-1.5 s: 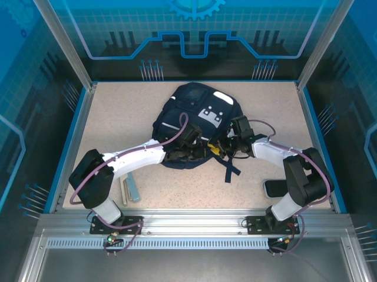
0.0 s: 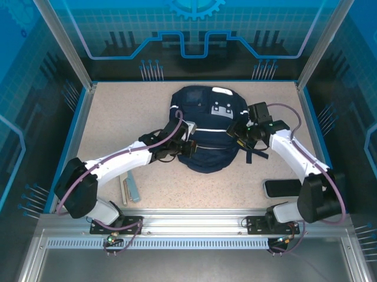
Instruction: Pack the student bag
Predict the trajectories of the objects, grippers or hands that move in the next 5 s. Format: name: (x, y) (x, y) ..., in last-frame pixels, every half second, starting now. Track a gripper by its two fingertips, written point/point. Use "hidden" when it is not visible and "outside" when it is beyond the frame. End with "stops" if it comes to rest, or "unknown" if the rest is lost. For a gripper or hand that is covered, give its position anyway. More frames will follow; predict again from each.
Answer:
navy blue backpack: (209, 128) (210, 128) (211, 128) (211, 126) (204, 123) (193, 119) stops
black rectangular case with grey rim: (285, 188) (285, 188) (285, 188) (285, 188) (285, 188) (285, 188) (284, 188) (284, 188) (274, 180) (263, 174) (252, 167)
left gripper: (197, 146)/(197, 149) (198, 146)/(198, 149) (200, 147)/(199, 150) (193, 142)/(192, 144) (179, 132)/(178, 135) (167, 125)/(167, 128) stops
right gripper: (231, 135)/(242, 146) (226, 138)/(236, 148) (222, 142)/(230, 151) (217, 142)/(225, 149) (206, 138)/(217, 145) (202, 137)/(220, 147) (251, 150)/(275, 165) (264, 164)/(287, 184) (257, 167)/(281, 185) (246, 167)/(271, 181) (236, 166)/(262, 177)

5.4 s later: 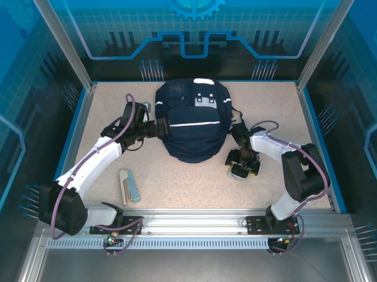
navy blue backpack: (193, 119) (193, 119) (193, 119) (193, 118) (193, 118) (193, 121) (193, 125) (193, 128) stops
black rectangular case with grey rim: (243, 162) (247, 157) (250, 155) (250, 155) (247, 152) (236, 146) (222, 141) (207, 137) (200, 133) (194, 130) (192, 129)
left gripper: (169, 125)/(170, 127) (189, 130)/(188, 134) (200, 138)/(197, 142) (197, 138)/(194, 140) (195, 130)/(192, 133) (195, 124)/(192, 126) (194, 124)/(191, 126) (193, 123)/(191, 126) stops
right gripper: (227, 166)/(254, 174) (233, 160)/(256, 170) (237, 157)/(260, 167) (236, 157)/(260, 167) (233, 156)/(256, 165) (224, 150)/(243, 159) (211, 141)/(226, 153) (199, 133)/(209, 146) (194, 131)/(203, 142) (191, 130)/(200, 139) (193, 137)/(204, 146)

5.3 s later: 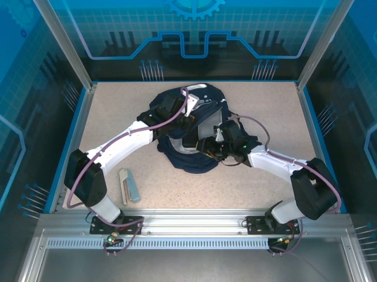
navy blue backpack: (191, 127) (190, 127) (190, 126) (189, 125) (192, 124) (193, 123) (193, 123) (193, 123) (195, 121) (199, 122) (202, 123)
left gripper: (192, 122)/(190, 125) (194, 122)/(192, 125) (195, 121)/(194, 124) (199, 121)/(198, 125) (211, 118)/(210, 123) (176, 114)/(176, 123) (172, 127)/(164, 140) (175, 128)/(167, 140) (178, 126)/(171, 136) (183, 128)/(177, 137) (188, 131)/(183, 138)
right gripper: (197, 146)/(208, 155) (192, 139)/(203, 148) (196, 131)/(203, 137) (205, 130)/(212, 138) (225, 141)/(234, 152) (213, 139)/(224, 147) (199, 143)/(210, 147) (197, 143)/(209, 148) (184, 147)/(192, 153) (187, 148)/(193, 153) (193, 148)/(198, 153)

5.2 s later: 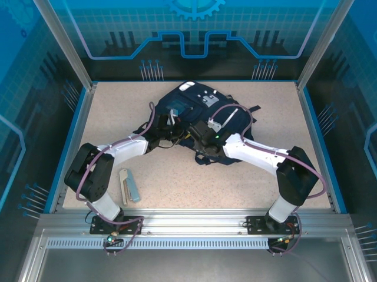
navy blue backpack: (203, 123) (204, 123) (202, 122) (200, 122) (200, 122) (200, 122) (200, 122) (200, 122) (199, 122) (189, 121) (187, 121)
left gripper: (190, 132)/(186, 138) (191, 133)/(186, 139) (187, 131)/(180, 138) (184, 129)/(177, 136) (184, 129)/(177, 136) (184, 129)/(177, 136) (184, 129)/(177, 136) (183, 128)/(176, 136) (180, 128)/(173, 137) (167, 132)/(157, 147) (168, 135)/(160, 147)
right gripper: (195, 149)/(199, 153) (197, 151)/(200, 154) (213, 151)/(216, 155) (208, 151)/(212, 155) (193, 151)/(197, 155) (188, 151)/(192, 155) (188, 152)/(192, 155) (194, 153)/(198, 156) (202, 152)/(205, 156) (179, 146)/(181, 150) (174, 145)/(176, 149)

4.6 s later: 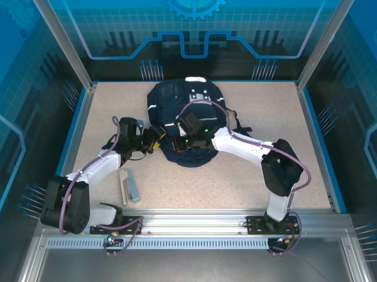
navy blue backpack: (187, 121) (187, 121) (187, 120) (182, 122) (174, 120) (174, 121) (173, 121) (178, 124) (191, 129) (196, 131) (195, 131)
left gripper: (165, 133)/(154, 149) (169, 135)/(162, 147) (169, 137)/(163, 146) (155, 130)/(145, 146) (154, 135)/(145, 153) (155, 137)/(147, 152) (156, 140)/(149, 151) (159, 137)/(151, 147) (163, 127)/(152, 140) (181, 120)/(169, 131) (203, 116)/(192, 124)
right gripper: (174, 145)/(176, 149) (174, 145)/(176, 149) (196, 145)/(198, 150) (191, 143)/(193, 147) (166, 145)/(169, 149) (179, 137)/(182, 142) (191, 130)/(194, 135) (201, 124)/(204, 129) (205, 120)/(209, 125) (206, 124)/(216, 129) (208, 134)/(223, 137)

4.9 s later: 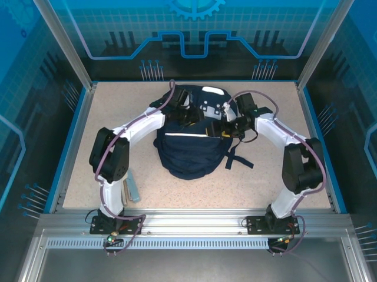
navy blue backpack: (196, 131) (195, 130) (194, 129) (193, 127) (191, 125) (191, 123) (194, 121) stops
left gripper: (203, 116)/(192, 124) (203, 116)/(192, 124) (202, 115)/(191, 123) (201, 114)/(190, 121) (198, 112)/(188, 119) (196, 111)/(186, 118) (197, 111)/(188, 119) (198, 111)/(184, 122) (201, 132)/(193, 140) (209, 149)/(207, 154) (206, 146)/(204, 150)
right gripper: (207, 132)/(223, 136) (213, 139)/(220, 142) (216, 142)/(221, 145) (216, 142)/(220, 146) (213, 140)/(217, 144) (209, 142)/(214, 147) (203, 150)/(209, 155) (205, 144)/(210, 149) (206, 137)/(216, 144) stops

